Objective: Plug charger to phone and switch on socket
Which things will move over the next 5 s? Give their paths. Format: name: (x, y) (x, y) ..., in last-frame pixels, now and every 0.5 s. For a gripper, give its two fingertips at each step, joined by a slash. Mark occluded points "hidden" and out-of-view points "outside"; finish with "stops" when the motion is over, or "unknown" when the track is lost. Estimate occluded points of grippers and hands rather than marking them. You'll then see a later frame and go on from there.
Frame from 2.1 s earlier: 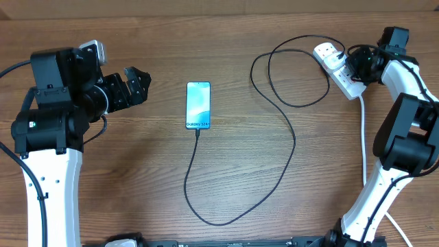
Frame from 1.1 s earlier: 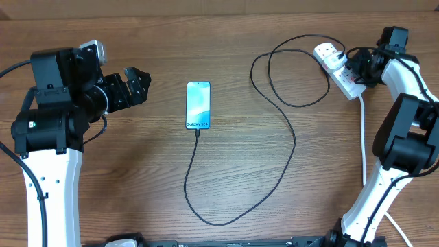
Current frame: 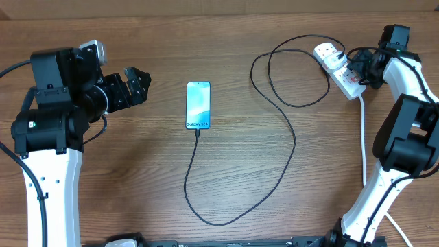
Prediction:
robot's right gripper: (353, 65)/(369, 77) (348, 65)/(366, 76) (348, 65)/(367, 77) (347, 68)/(367, 79) (357, 67)/(379, 83) (397, 50)/(429, 78) (388, 37)/(418, 57) (366, 59)/(395, 73) (356, 68)/(383, 81) (352, 65)/(377, 78) (349, 64)/(373, 78)

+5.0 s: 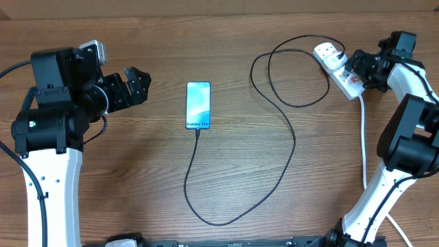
robot's right gripper: (349, 64)/(373, 78) (348, 65)/(373, 80) (347, 66)/(372, 80) (346, 67)/(371, 82) (344, 75)/(369, 92) (364, 76)/(395, 98) (347, 114)/(386, 131) (339, 139)/(373, 159) (339, 139)/(373, 160) (334, 143)/(369, 163) (325, 148)/(358, 164)

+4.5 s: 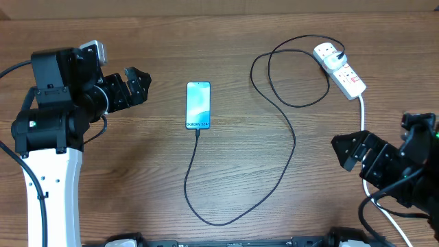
robot's right gripper: (334, 143)/(369, 163) (325, 148)/(358, 164) (315, 153)/(350, 154) (301, 154)/(334, 146) (298, 153)/(331, 143) (296, 150)/(329, 138) (296, 146)/(331, 132) (296, 145)/(332, 131) (296, 144)/(332, 131) (294, 147)/(328, 135) (301, 143)/(337, 135)

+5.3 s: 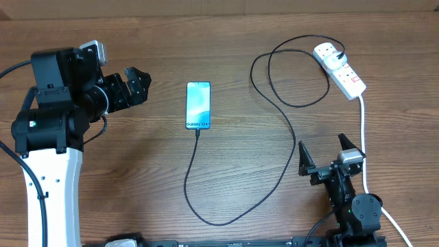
robot's left gripper: (112, 90)/(147, 79) (112, 90)/(147, 79) (112, 90)/(147, 79) (112, 90)/(147, 79) (112, 90)/(147, 79) (112, 90)/(147, 79) (112, 90)/(147, 79) (112, 90)/(147, 79) (112, 90)/(147, 79) (111, 90)/(146, 79) (113, 118)/(148, 105)

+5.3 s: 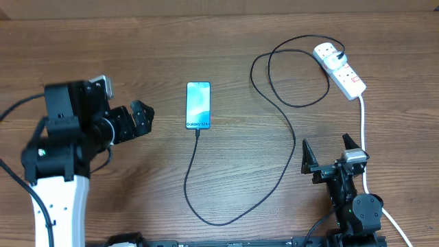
robot's left gripper: (116, 124)/(150, 113) (131, 133)/(162, 126) (133, 143)/(164, 140) (133, 153)/(166, 152) (135, 154)/(167, 154) (137, 159)/(169, 162) (137, 152)/(170, 158) (137, 146)/(169, 154) (123, 137)/(159, 143) (107, 148)/(143, 143) (105, 147)/(142, 144)

